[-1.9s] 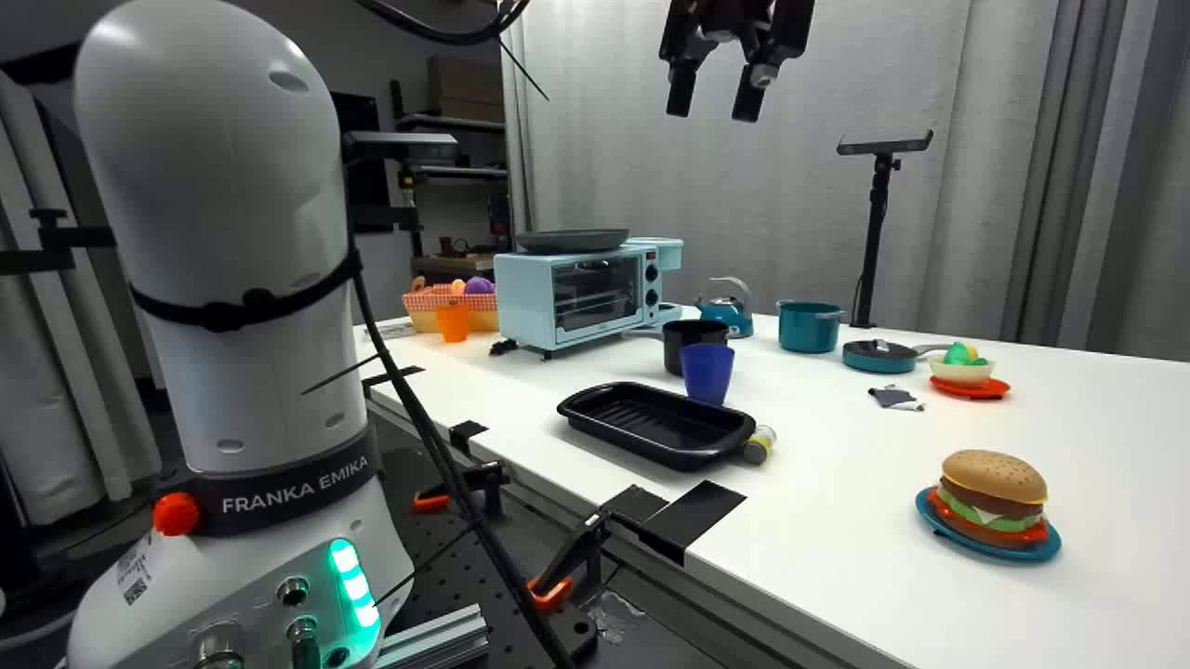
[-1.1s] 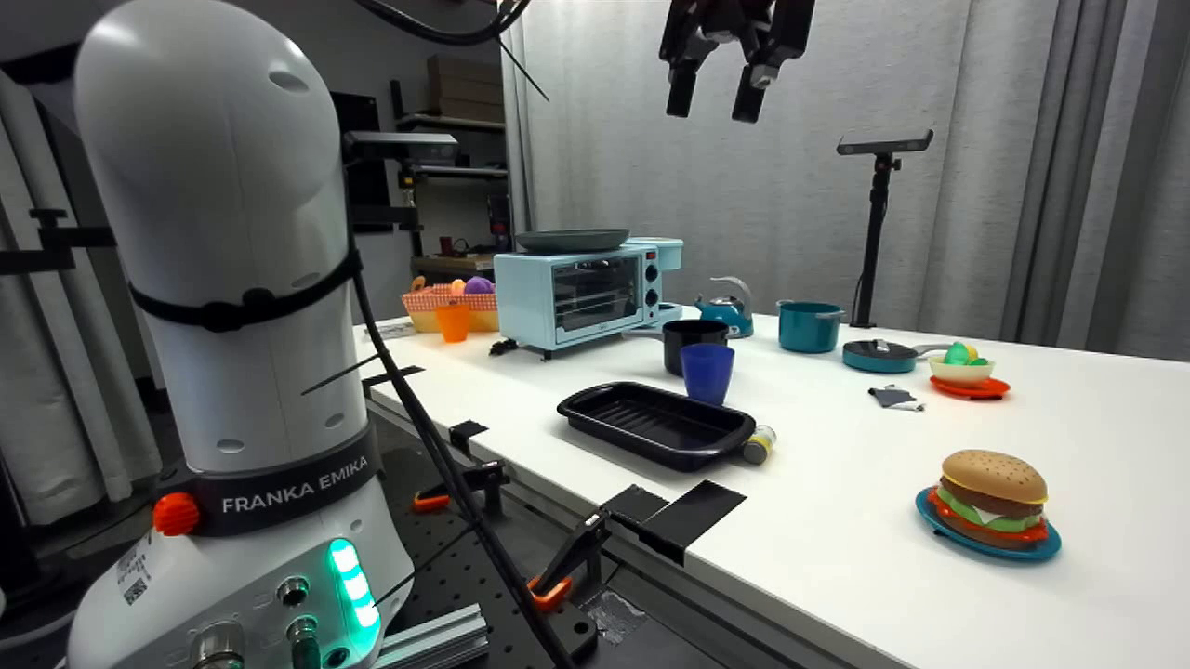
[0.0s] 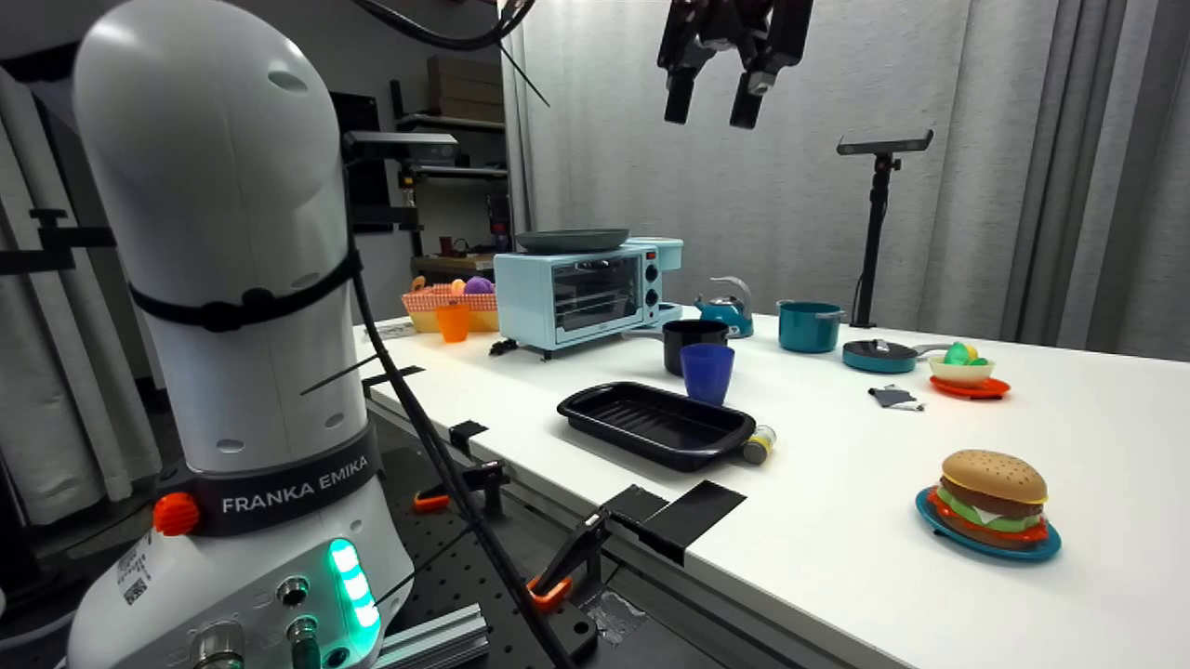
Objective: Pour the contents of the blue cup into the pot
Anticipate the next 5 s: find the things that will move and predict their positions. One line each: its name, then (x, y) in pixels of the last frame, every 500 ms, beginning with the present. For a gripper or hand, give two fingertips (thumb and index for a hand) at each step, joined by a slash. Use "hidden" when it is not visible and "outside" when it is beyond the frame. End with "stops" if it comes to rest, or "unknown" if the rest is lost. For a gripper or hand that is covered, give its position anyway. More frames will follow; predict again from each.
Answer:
gripper: (744, 125)/(681, 123) (760, 155)/(694, 156) (762, 208)/(699, 207) (792, 239)/(729, 235) (790, 288)/(731, 281) (768, 320)/(714, 311) (761, 342)/(708, 332) (765, 358)/(712, 349) (764, 375)/(726, 368) (752, 377)/(744, 375) (754, 363)/(752, 362)

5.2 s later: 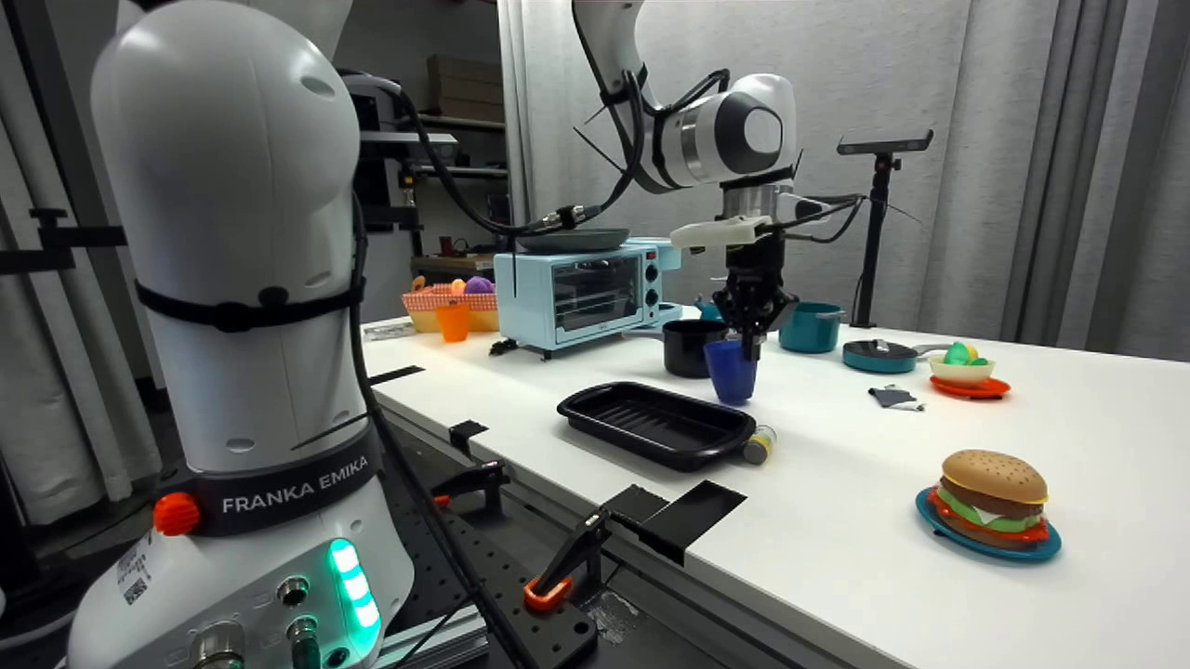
blue cup: (731, 372) (729, 344) (736, 333) (744, 323) (739, 318) (732, 312) stops
gripper: (753, 360)/(751, 359) (750, 333)/(747, 333) (772, 297)/(770, 297) (768, 298)/(766, 299) (745, 304)/(742, 305) (745, 291)/(743, 293) (731, 281)/(729, 283) stops

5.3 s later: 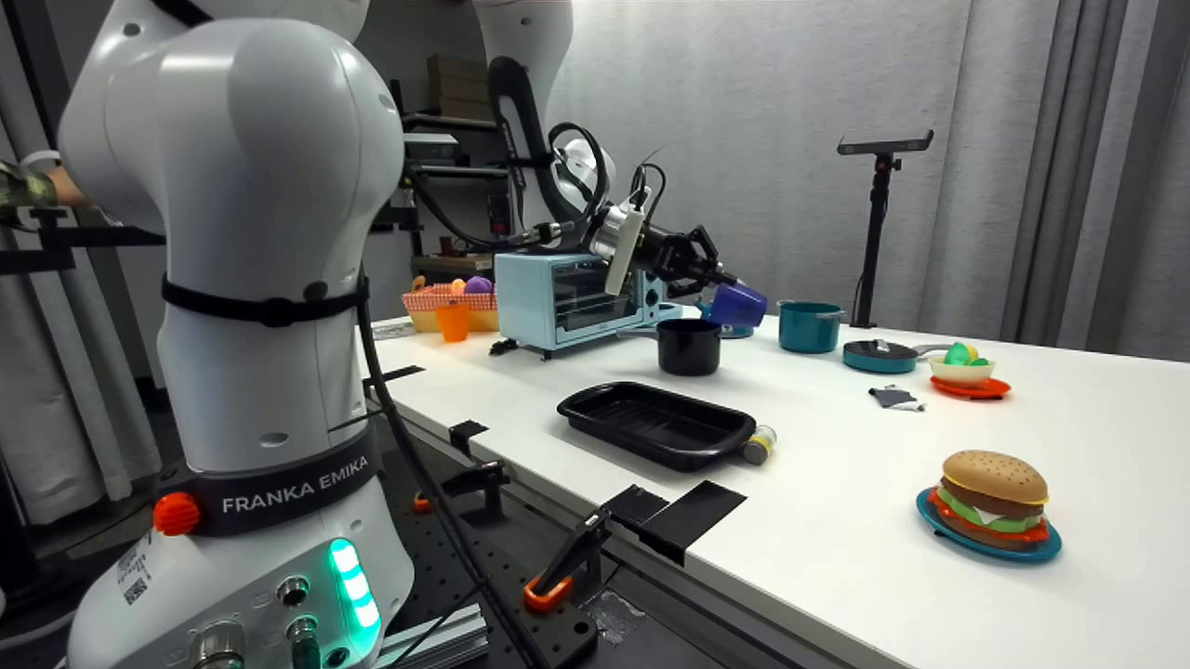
blue cup: (736, 307) (739, 297) (741, 287) (745, 274) (749, 255) (751, 248) (751, 244) (750, 237) (751, 232) stops
human hand: (97, 195)/(112, 201) (99, 201)/(114, 206) (102, 207)/(116, 212) (83, 214)/(97, 214) (51, 222)/(67, 225) (48, 235)/(65, 239) (50, 238)/(67, 241) (49, 238)/(65, 242) (48, 238)/(65, 242) (41, 230)/(58, 234) (35, 208)/(54, 208)
gripper: (733, 281)/(732, 283) (733, 275)/(732, 278) (735, 265)/(734, 267) (735, 249)/(735, 252) (737, 232)/(737, 234) (736, 226)/(736, 229) (736, 222)/(736, 225) (734, 217)/(734, 219) stops

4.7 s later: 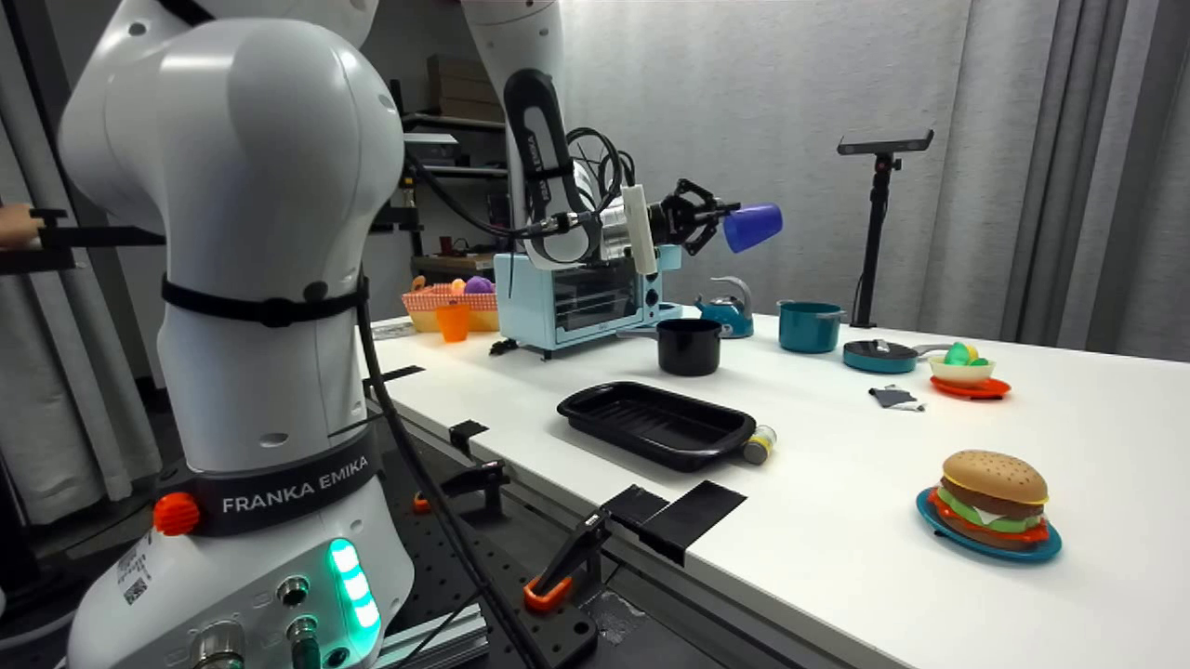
blue cup: (751, 227) (762, 227) (791, 213) (859, 180) (863, 201) (789, 263) (773, 290) (773, 312) (772, 335) (770, 352) (773, 361)
human hand: (37, 225)/(54, 229) (34, 193)/(54, 190) (24, 170)/(46, 157) (6, 171)/(26, 147) outside outside outside outside outside outside outside
gripper: (734, 205)/(734, 208) (737, 214)/(737, 217) (777, 190)/(777, 193) (867, 145)/(866, 148) (857, 182)/(855, 184) (784, 251)/(782, 251) (781, 273)/(780, 273) (782, 301)/(781, 300) (779, 327)/(778, 327) (776, 347)/(775, 346) (783, 353)/(777, 348)

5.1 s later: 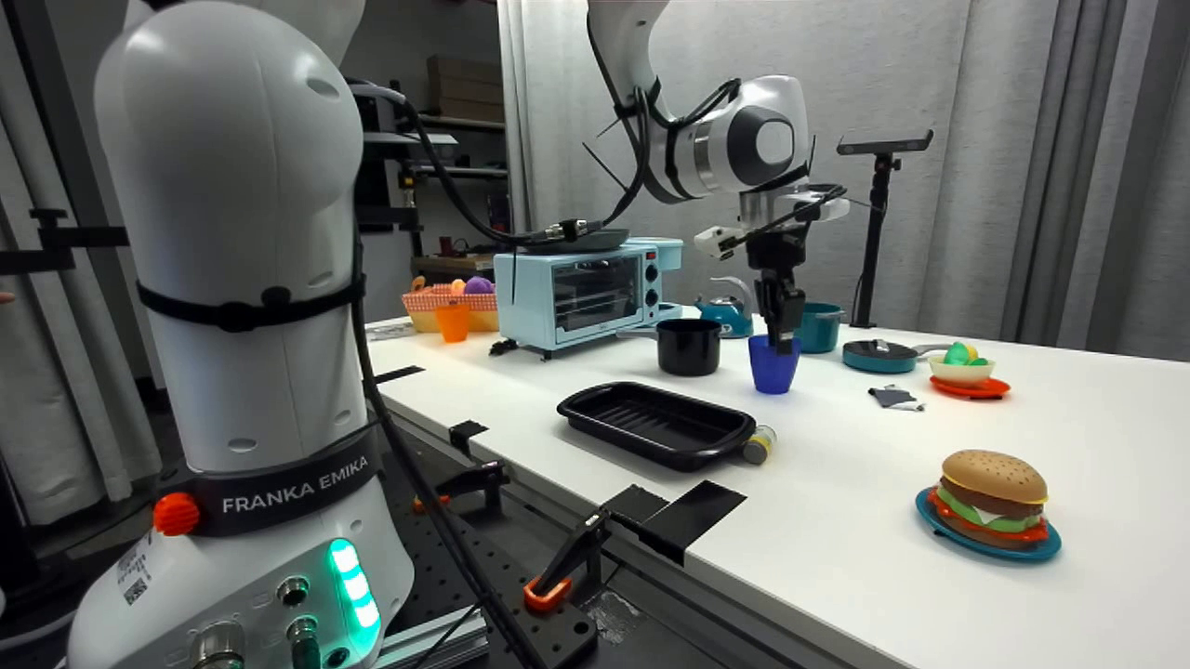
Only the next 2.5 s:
gripper: (785, 353)/(777, 347) (794, 347)/(774, 333) (787, 325)/(761, 314) (752, 294)/(723, 293) (728, 273)/(692, 278) (718, 267)/(679, 272)

